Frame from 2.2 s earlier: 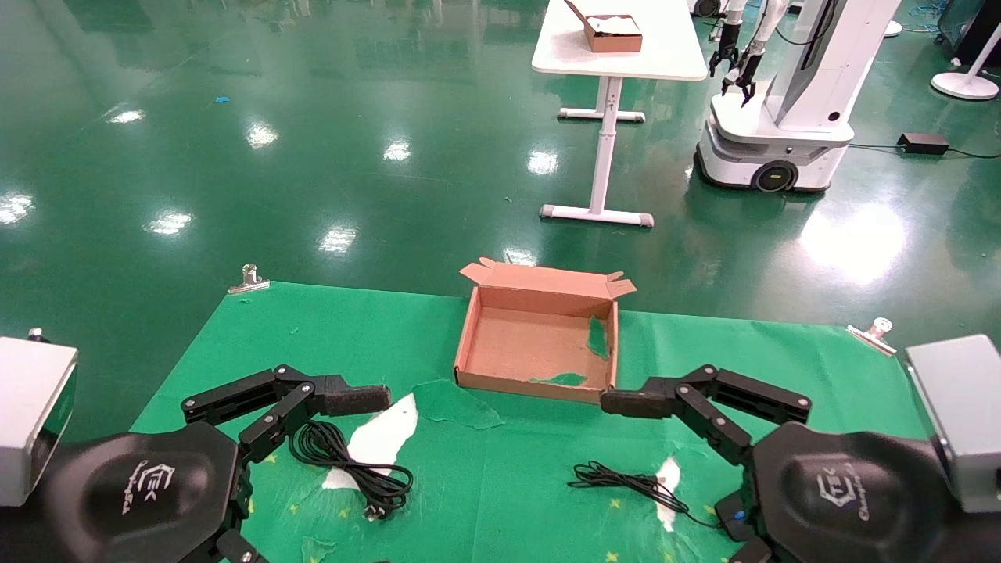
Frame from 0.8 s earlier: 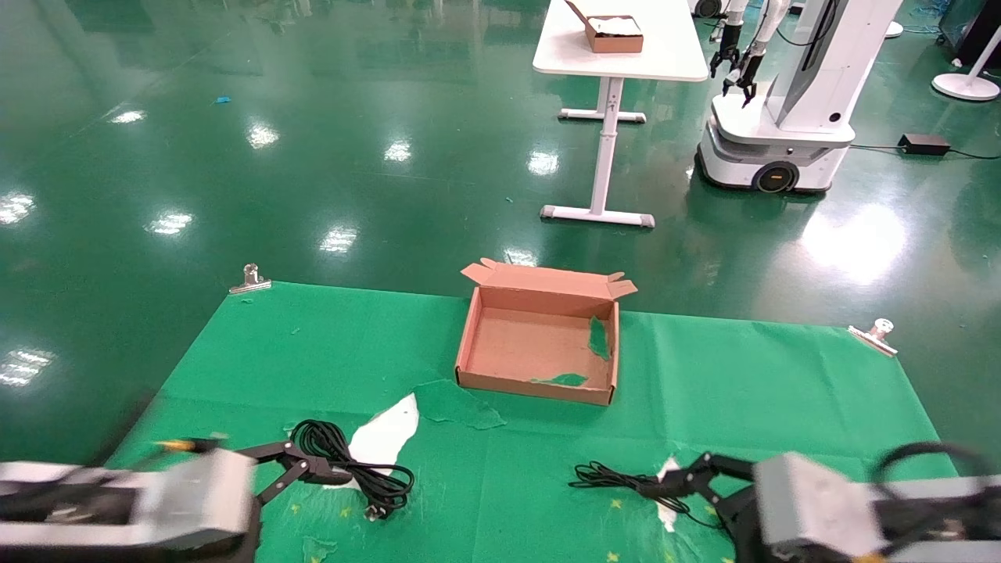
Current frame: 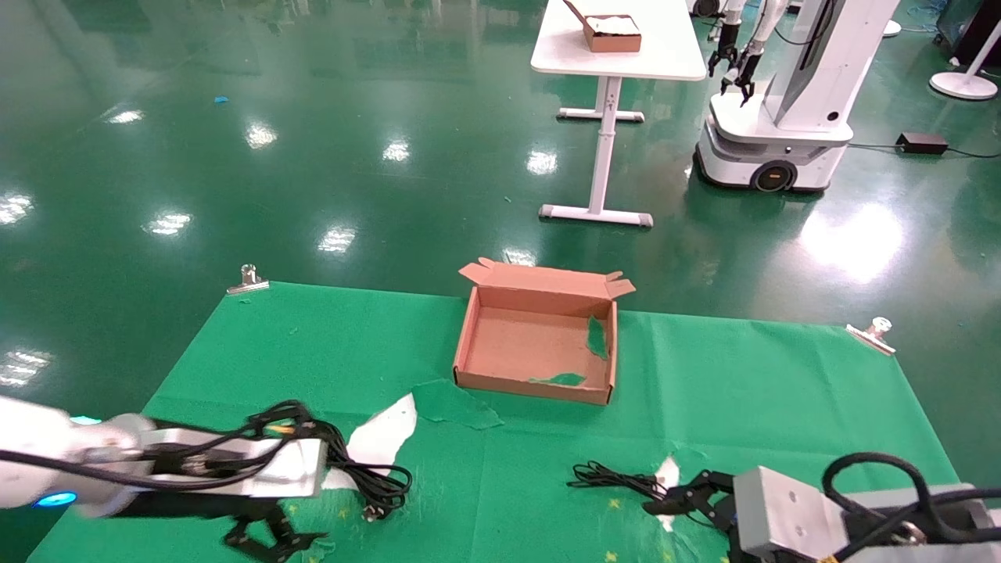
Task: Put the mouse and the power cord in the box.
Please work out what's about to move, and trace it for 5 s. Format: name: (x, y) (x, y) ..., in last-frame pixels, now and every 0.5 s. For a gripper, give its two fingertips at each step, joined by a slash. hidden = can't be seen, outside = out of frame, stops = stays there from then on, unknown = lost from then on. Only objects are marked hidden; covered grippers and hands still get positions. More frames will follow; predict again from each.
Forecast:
black coiled power cord: (350, 468) (350, 468) (353, 464) (352, 464) (352, 464) (352, 464) (354, 463) (360, 455) (390, 428) (451, 384) (511, 339)
black wired mouse: (757, 510) (757, 510) (757, 510) (757, 510) (757, 510) (757, 510) (757, 510) (757, 510) (766, 499) (788, 473) (810, 447)
robot's left gripper: (325, 534)/(339, 458) (349, 485)/(363, 423) (347, 467)/(362, 410) (343, 463)/(357, 407) (343, 462)/(357, 407) (343, 462)/(357, 407) (344, 460)/(357, 409) (349, 451)/(357, 417) (353, 439)/(356, 426) (408, 355)/(409, 347) (508, 302)/(509, 294)
robot's right gripper: outside/(652, 512) outside/(672, 508) outside/(678, 511) outside/(685, 516) (641, 519)/(643, 453) (618, 495)/(622, 437) (624, 502)/(628, 445) (631, 499)/(636, 457) (635, 475)/(638, 457) (677, 423)/(678, 418) (764, 337)/(767, 333)

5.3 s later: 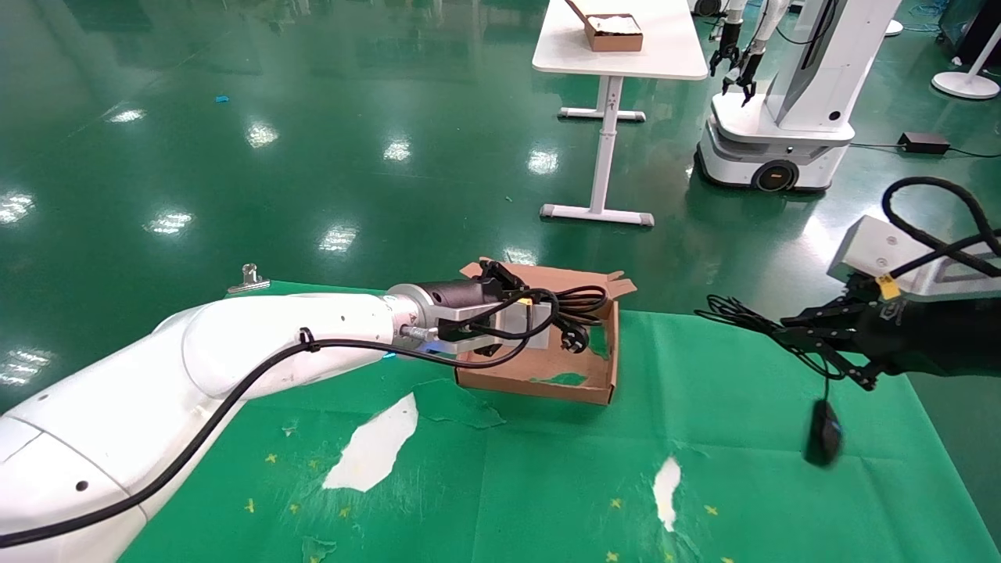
black coiled power cord: (547, 313) (535, 344) (530, 357) stops
black wired mouse: (823, 432) (769, 386) (672, 362) (546, 354) (518, 360) (530, 366) stops
robot's left gripper: (524, 309)/(526, 301) (506, 307)/(508, 292) (359, 250)/(353, 216) (294, 249)/(282, 197) (292, 251)/(279, 195) (292, 251)/(279, 195) (293, 251)/(280, 195) (297, 255)/(283, 199) (361, 305)/(339, 254) (416, 337)/(386, 287) (430, 365)/(400, 304)
robot's right gripper: (775, 320)/(777, 316) (734, 280)/(736, 276) (636, 244)/(638, 240) (514, 252)/(516, 249) (533, 297)/(535, 294) (542, 302)/(546, 295) (527, 322)/(542, 299) (519, 350)/(547, 310) (534, 374)/(566, 318) (572, 438)/(595, 349) (610, 537)/(618, 402)

